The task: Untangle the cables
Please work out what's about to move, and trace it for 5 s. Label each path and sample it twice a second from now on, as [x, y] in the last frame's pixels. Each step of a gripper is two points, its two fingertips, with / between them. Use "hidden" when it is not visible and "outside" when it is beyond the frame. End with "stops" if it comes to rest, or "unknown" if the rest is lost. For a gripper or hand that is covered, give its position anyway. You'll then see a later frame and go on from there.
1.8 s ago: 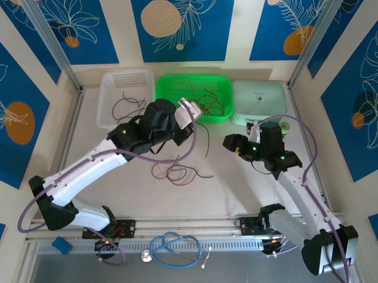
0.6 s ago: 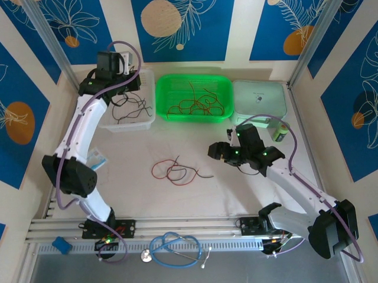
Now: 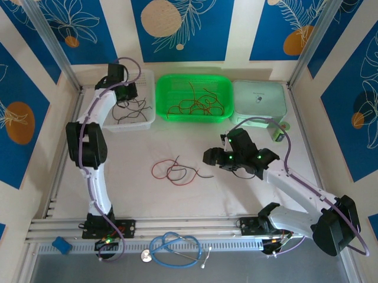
red cable: [174, 172] [174, 172] [174, 172] [174, 172] [174, 172] [174, 173] [176, 175] [185, 161] [194, 146] stops
black cable: [185, 170] [185, 170] [185, 170] [185, 170] [185, 170] [185, 171] [187, 173] [190, 165] [192, 158] [195, 156] [191, 158]
robot's left gripper: [132, 94]/[132, 94] [131, 102]/[140, 98] [126, 89]/[138, 84] [125, 93]/[138, 89] [128, 111]/[142, 107] [126, 111]/[140, 107] [131, 120]/[144, 117] [141, 141]/[155, 140] [159, 152]/[169, 154] [171, 160]/[179, 162] [180, 167]/[186, 170]
robot's right gripper: [205, 159]/[216, 162] [199, 160]/[210, 162] [192, 161]/[204, 163] [190, 166]/[202, 167] [187, 179]/[198, 181] [191, 180]/[195, 181] [192, 173]/[192, 173] [195, 152]/[195, 152] [206, 129]/[206, 129] [206, 124]/[206, 124] [205, 122]/[205, 122]

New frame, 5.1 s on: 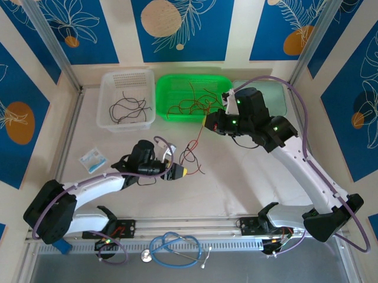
red cable: [195, 144] [194, 142] [194, 143] [194, 144] [199, 140] [204, 136] [211, 131] [212, 125] [209, 118] [211, 115] [215, 114]
black cable: [190, 158] [189, 157] [189, 159] [188, 162] [187, 165] [186, 168] [194, 167] [198, 164] [197, 161] [199, 161] [202, 162]
robot's left gripper: [180, 168]/[186, 171] [179, 170]/[186, 173] [182, 166]/[188, 168] [185, 165]/[185, 165] [180, 167]/[180, 167] [176, 163]/[177, 163] [163, 172]/[171, 174] [165, 166]/[176, 170] [190, 162]/[198, 168] [196, 157]/[200, 159] [188, 158]/[191, 160]
robot's right gripper: [205, 122]/[205, 122] [203, 122]/[203, 122] [201, 125]/[201, 125] [202, 125]/[202, 125] [225, 110]/[225, 110] [239, 112]/[239, 112] [230, 103]/[230, 103] [228, 96]/[228, 96] [225, 85]/[225, 85] [229, 81]/[229, 82] [235, 78]/[235, 78]

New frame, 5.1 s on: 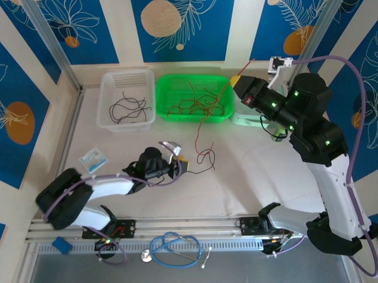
red cable: [216, 113] [211, 113] [206, 113] [203, 108] [212, 90] [218, 69] [204, 74] [198, 90] [197, 106] stops
black cable: [203, 162] [199, 161] [195, 161] [188, 163] [171, 169] hidden hidden hidden [173, 167] stops
robot's left gripper: [184, 159]/[189, 162] [185, 162]/[193, 176] [182, 146]/[198, 160] [189, 147]/[189, 148] [175, 158]/[176, 158] [175, 157]/[176, 158] [173, 150]/[190, 162] [164, 138]/[185, 152] [145, 149]/[166, 158] [134, 168]/[152, 172] [139, 178]/[154, 182]
robot's right gripper: [233, 79]/[234, 79] [220, 81]/[220, 81] [217, 82]/[217, 82] [217, 82]/[217, 82] [242, 57]/[242, 57] [240, 30]/[240, 30] [215, 34]/[215, 34] [203, 78]/[203, 78] [205, 104]/[205, 104] [200, 99]/[210, 102] [205, 94]/[215, 97]

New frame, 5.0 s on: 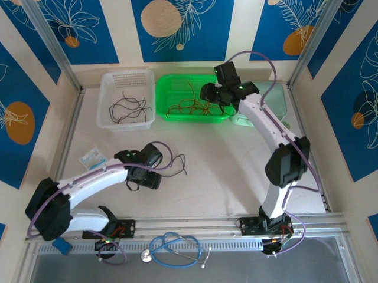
black cable: [173, 167] [173, 167] [171, 162] [185, 153] [185, 152] [185, 150] [185, 148] [185, 153] [185, 158] stops
robot's left gripper: [139, 178]/[154, 182] [150, 178]/[157, 180] [156, 178]/[156, 178] [167, 159]/[168, 159] [169, 156]/[169, 156] [169, 153]/[169, 153] [170, 148]/[170, 148] [161, 121]/[161, 121] [159, 121]/[168, 127] [173, 159]/[181, 176] [182, 153]/[187, 170]
robot's right gripper: [205, 95]/[215, 97] [226, 106]/[235, 108] [233, 115]/[241, 118] [211, 142]/[217, 145] [207, 144]/[212, 148] [196, 146]/[200, 154] [194, 151]/[195, 153] stops

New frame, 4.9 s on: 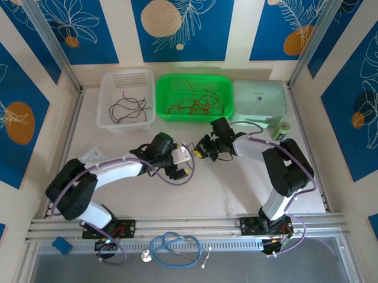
black cable: [187, 156] [189, 153] [188, 147] [158, 120] [142, 93] [135, 96] [131, 106] stops
robot's left gripper: [182, 154]/[187, 171] [183, 149]/[183, 149] [166, 127]/[166, 128] [155, 105]/[155, 105] [135, 51]/[135, 51] [116, 62]/[116, 62] [122, 99]/[135, 101] [108, 84]/[132, 86] [100, 141]/[120, 139] [110, 136]/[130, 136] [114, 134]/[134, 136]
robot's right gripper: [195, 153]/[195, 153] [196, 151]/[196, 151] [202, 156]/[202, 156] [197, 147]/[203, 154] [210, 136]/[223, 145] [221, 150]/[235, 159] [220, 153]/[234, 163] [223, 147]/[239, 156] [238, 140]/[257, 141] [240, 134]/[259, 134] [239, 131]/[257, 130]

